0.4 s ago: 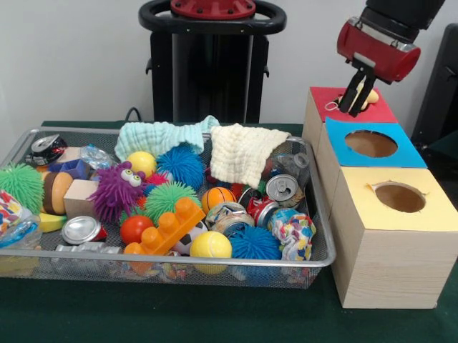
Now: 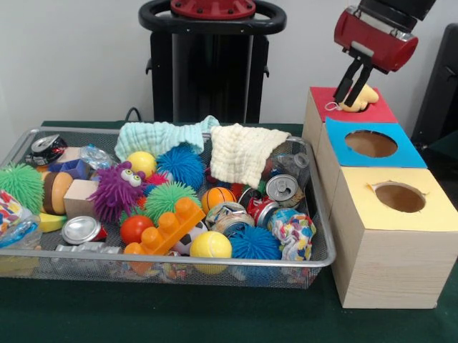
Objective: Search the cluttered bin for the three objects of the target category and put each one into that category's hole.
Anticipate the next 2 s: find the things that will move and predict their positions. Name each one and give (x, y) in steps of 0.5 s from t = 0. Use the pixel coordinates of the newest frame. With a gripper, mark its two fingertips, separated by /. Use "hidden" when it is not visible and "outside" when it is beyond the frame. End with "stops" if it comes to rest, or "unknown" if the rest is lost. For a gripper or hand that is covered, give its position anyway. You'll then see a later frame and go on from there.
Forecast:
gripper: (337, 99)/(337, 99) (343, 84)/(343, 84) (347, 78)/(347, 78) (353, 79)/(353, 79) (379, 89)/(379, 89)

